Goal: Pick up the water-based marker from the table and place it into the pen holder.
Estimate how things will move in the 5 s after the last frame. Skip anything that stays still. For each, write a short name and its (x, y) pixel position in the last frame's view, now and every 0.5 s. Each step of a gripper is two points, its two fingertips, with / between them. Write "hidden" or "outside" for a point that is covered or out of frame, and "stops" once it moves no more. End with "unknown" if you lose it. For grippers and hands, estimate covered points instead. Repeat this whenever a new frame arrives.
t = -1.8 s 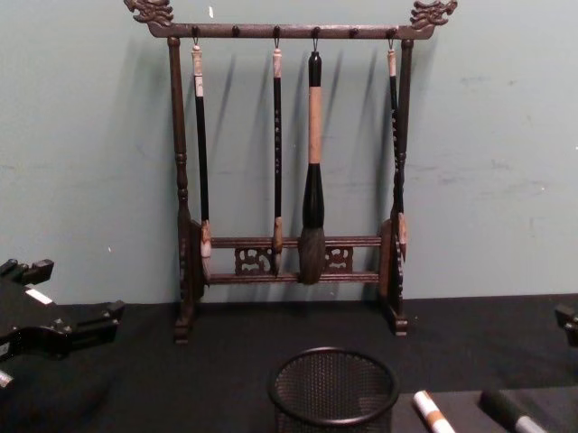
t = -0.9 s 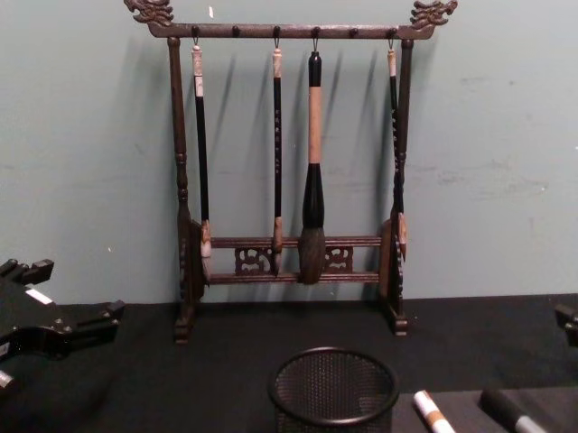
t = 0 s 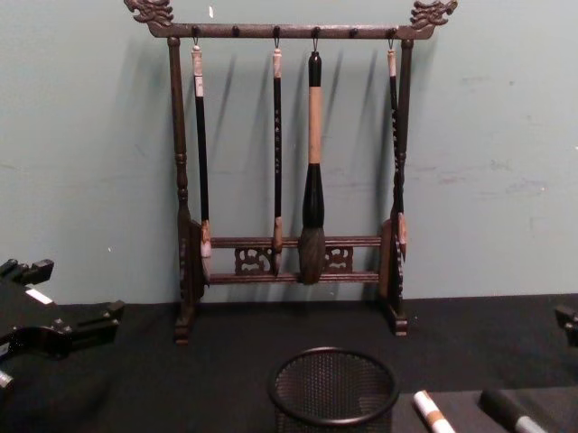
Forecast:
white marker with brown band: (445, 431) (445, 431) (445, 431) (445, 431) (445, 431) (445, 431) (445, 431) (446, 431) (453, 431) (461, 430) (463, 429)
robot's right gripper: (565, 314)/outside (565, 314)/outside (557, 318)/outside (531, 352)/outside (501, 391)/(556, 358) (491, 414)/(544, 379) (492, 428)/(545, 392) outside/(545, 400) outside/(546, 404) outside/(537, 408) (513, 425)/(527, 416)

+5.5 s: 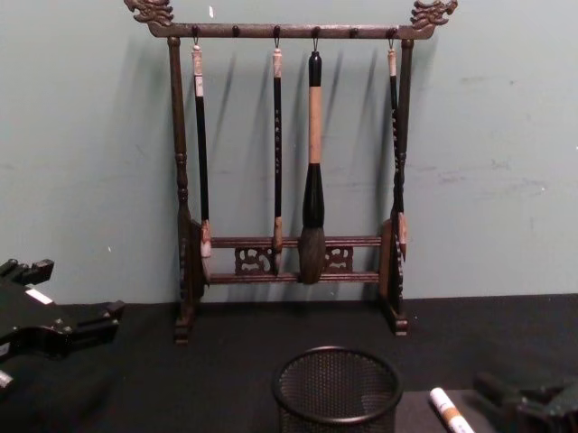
black and silver marker: (530, 418) (472, 334) (415, 250) (348, 281) (320, 314) (312, 335) (326, 373) (312, 377) stops
robot's right gripper: (513, 412)/(525, 404) (477, 285)/(490, 277) (386, 219)/(401, 213) (320, 249)/(335, 243) (289, 283)/(305, 275) (281, 306)/(297, 297) (272, 307)/(301, 290) (256, 315)/(316, 282) (294, 278)/(358, 246) (414, 271)/(476, 244) (434, 352)/(493, 318)

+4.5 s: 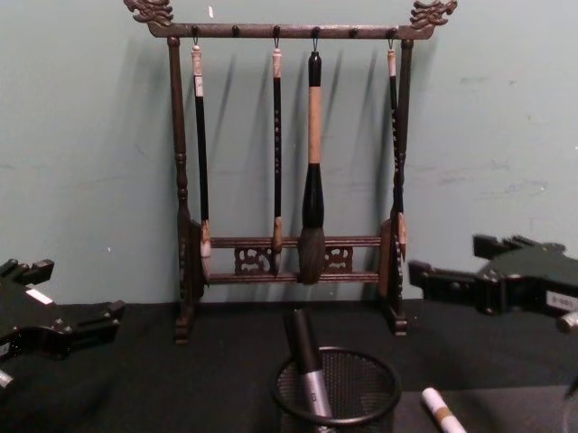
white marker with brown band: (456, 430) (456, 430) (456, 430) (456, 430) (456, 430) (456, 430) (456, 430) (458, 407) (462, 369) (465, 331) (420, 259)
robot's right gripper: (414, 271)/(476, 244) (434, 352)/(493, 318) (425, 412)/(483, 376) outside/(478, 398) outside/(475, 407) outside/(473, 411) outside/(467, 414) outside/(455, 422) (440, 429)/(451, 421) (436, 316)/(448, 310) (402, 217)/(414, 213)

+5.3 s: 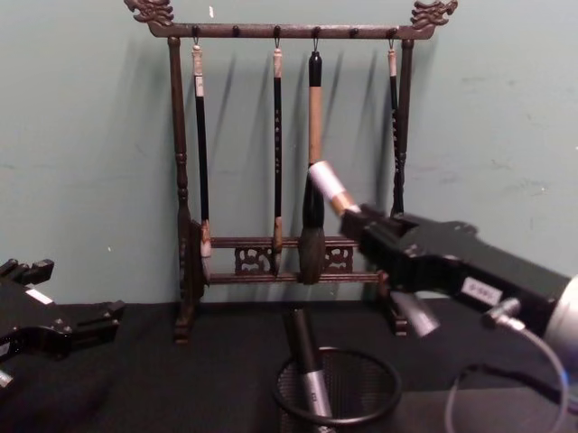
white marker with brown band: (373, 249) (329, 293) (317, 318) (310, 337) (314, 361) (321, 392) (311, 402) stops
robot's right gripper: (350, 220)/(362, 216) (302, 264)/(315, 259) (289, 290)/(302, 284) (286, 309)/(299, 303) (277, 313)/(303, 300) (260, 322)/(316, 294) (293, 275)/(355, 247) (412, 238)/(474, 217) (476, 299)/(543, 273) (484, 332)/(551, 302) (483, 331)/(550, 301)

